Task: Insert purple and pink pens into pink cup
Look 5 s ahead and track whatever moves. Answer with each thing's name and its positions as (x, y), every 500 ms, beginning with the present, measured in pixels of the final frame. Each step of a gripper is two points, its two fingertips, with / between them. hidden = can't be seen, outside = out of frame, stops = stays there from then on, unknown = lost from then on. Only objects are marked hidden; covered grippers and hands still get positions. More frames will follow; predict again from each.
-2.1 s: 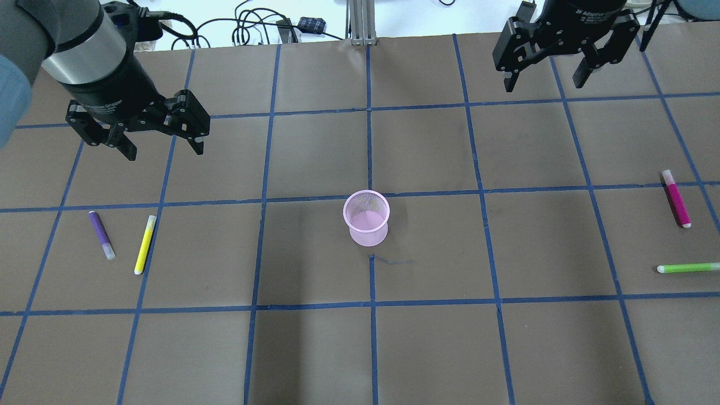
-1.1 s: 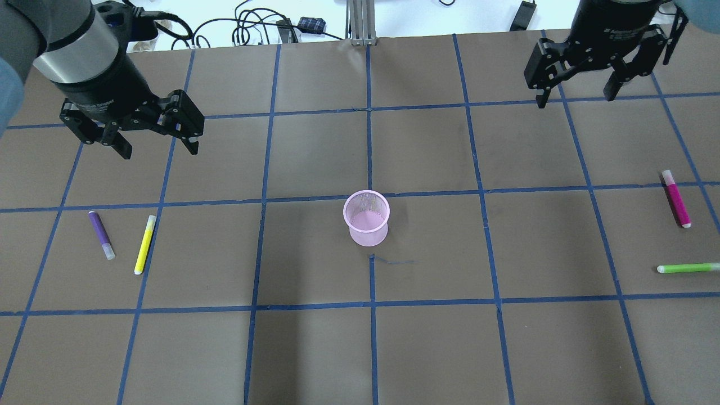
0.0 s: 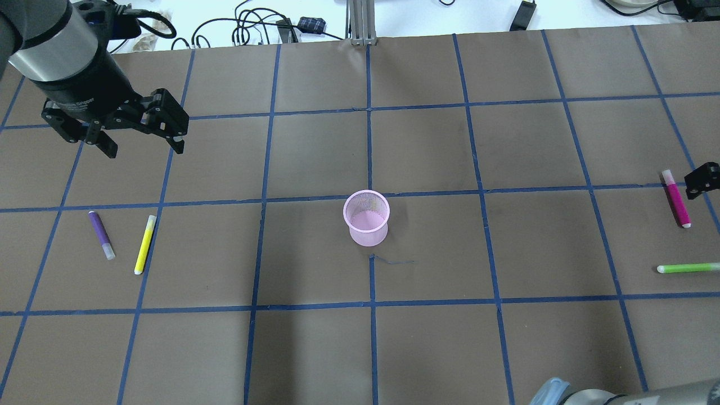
purple pen: (102, 235) (102, 235) (102, 235) (102, 235) (102, 235) (102, 235) (102, 235) (102, 235) (102, 235) (103, 235) (98, 220)
pink pen: (676, 199) (676, 199) (676, 199) (676, 199) (676, 199) (676, 196) (664, 184) (580, 160) (447, 161) (360, 190) (342, 206)
robot's left gripper: (119, 153)/(180, 149) (112, 152)/(173, 147) (56, 153)/(115, 141) (16, 179)/(69, 158) (29, 209)/(74, 186) (38, 220)/(79, 198) (55, 224)/(93, 202) (73, 226)/(105, 205) (83, 226)/(105, 211) (89, 224)/(103, 214) (88, 214)/(95, 210)
robot's right gripper: (692, 194)/outside (676, 207)/outside (668, 215)/(702, 214) (669, 218)/(698, 217) (675, 222)/(697, 221) (683, 222)/(691, 222) (680, 211)/(688, 211) (575, 181)/(583, 184) (430, 172)/(437, 177) (340, 198)/(347, 205) (320, 218)/(325, 226)

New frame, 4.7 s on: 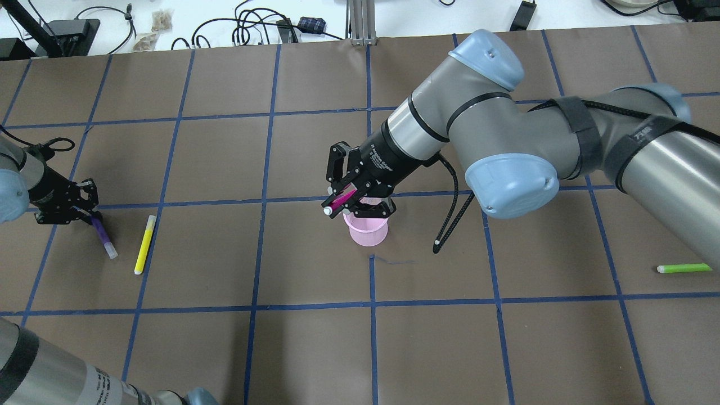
purple pen: (103, 234) (95, 214) (106, 177) (165, 142) (256, 123) (334, 143) hidden hidden hidden hidden hidden
pink pen: (344, 198) (341, 210) (356, 219) (367, 221) (364, 220) (364, 220) (364, 220) hidden hidden hidden hidden
robot's left gripper: (92, 222)/(100, 216) (85, 207)/(92, 203) (86, 154)/(94, 151) (147, 110)/(154, 106) (241, 96)/(249, 92) (312, 113)/(320, 109) (330, 138)/(338, 134) (336, 155)/(344, 151) (340, 167)/(348, 163) (344, 173)/(351, 169) (344, 177)/(360, 169)
robot's right gripper: (326, 207)/(332, 215) (320, 221)/(325, 228) (334, 203)/(346, 220) (380, 131)/(410, 168) (467, 100)/(516, 120) (507, 97)/(567, 108) (509, 110)/(570, 115) (513, 114)/(573, 112) stops

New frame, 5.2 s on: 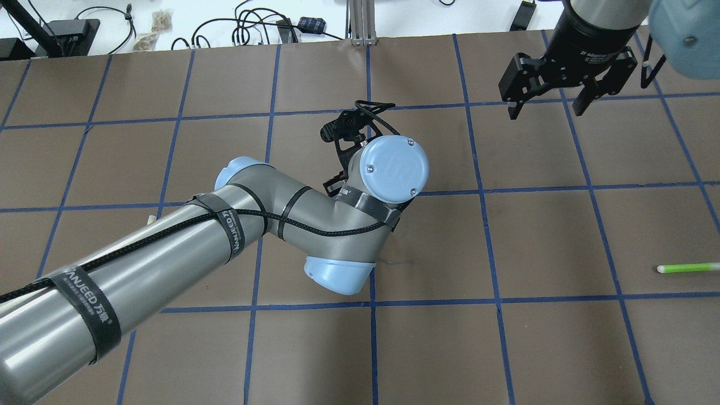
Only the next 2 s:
robot's left gripper: (341, 179)/(369, 165) (328, 164)/(370, 149) (263, 139)/(310, 126) (181, 139)/(231, 126) (143, 155)/(200, 145)

